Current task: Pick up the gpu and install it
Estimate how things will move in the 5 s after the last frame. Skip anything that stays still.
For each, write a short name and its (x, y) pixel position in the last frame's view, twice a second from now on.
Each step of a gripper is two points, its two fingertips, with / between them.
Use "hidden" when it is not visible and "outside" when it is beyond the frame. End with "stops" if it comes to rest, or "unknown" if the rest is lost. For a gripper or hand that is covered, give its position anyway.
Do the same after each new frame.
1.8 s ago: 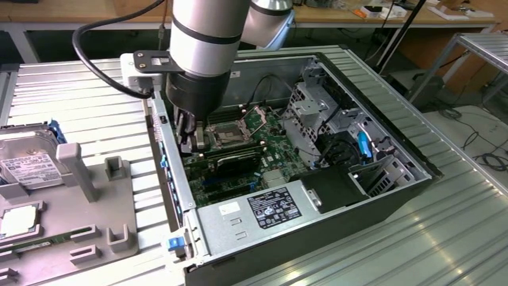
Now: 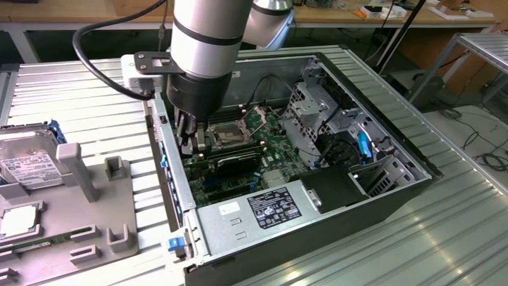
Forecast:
gripper: (186, 157)/(186, 157) (186, 158)/(186, 158) (186, 158)/(186, 158) (186, 155)/(186, 155) (186, 152)/(186, 152) (191, 151)/(191, 151) (200, 150)/(200, 150) (201, 151)/(201, 152) (201, 155)/(201, 155) (201, 159)/(202, 159) (201, 160)/(201, 160)

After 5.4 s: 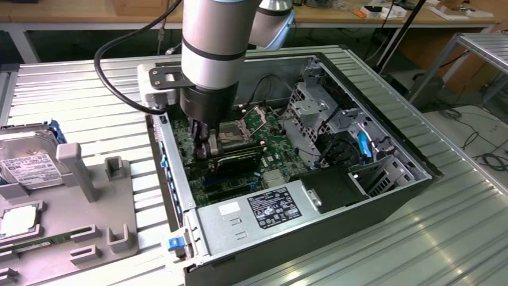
gripper: (200, 157)/(200, 157) (197, 158)/(198, 158) (197, 159)/(197, 159) (197, 160)/(197, 160) (197, 160)/(197, 161) (197, 162)/(197, 163) (196, 163)/(196, 163) stops

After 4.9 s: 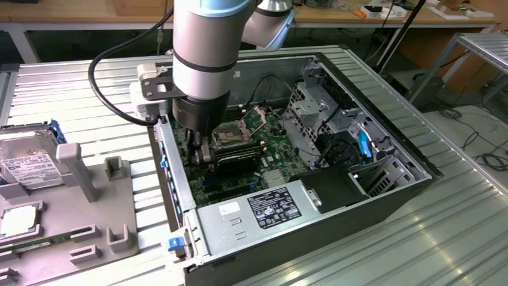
gripper: (194, 165)/(194, 165) (194, 165)/(194, 165) (194, 159)/(194, 159) (204, 157)/(204, 157) (215, 156)/(215, 156) (222, 155)/(222, 155) stops

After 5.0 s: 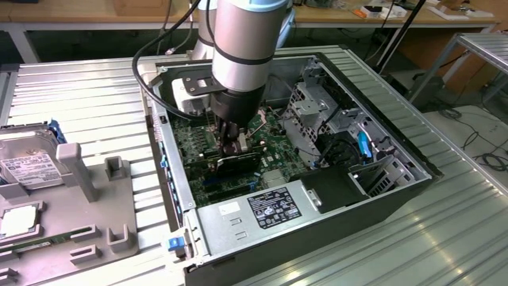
gripper: (226, 155)/(226, 155) (226, 155)/(226, 155) (226, 155)/(226, 155) (225, 155)/(225, 155) (224, 154)/(224, 154) (222, 151)/(222, 152) (219, 149)/(219, 149) (213, 150)/(213, 150) (207, 149)/(208, 149) (202, 148)/(202, 148) (195, 148)/(195, 148)

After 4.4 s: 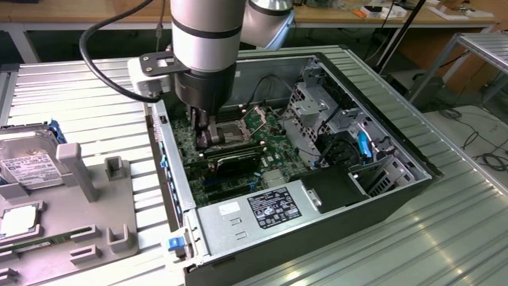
gripper: (203, 148)/(203, 148) (196, 148)/(196, 149) (191, 148)/(191, 148) (191, 146)/(191, 146) (190, 142)/(191, 142) (190, 142)/(190, 142) (191, 141)/(191, 142) (192, 142)/(192, 142) (191, 145)/(191, 146) (186, 146)/(186, 147) (184, 146)/(184, 147)

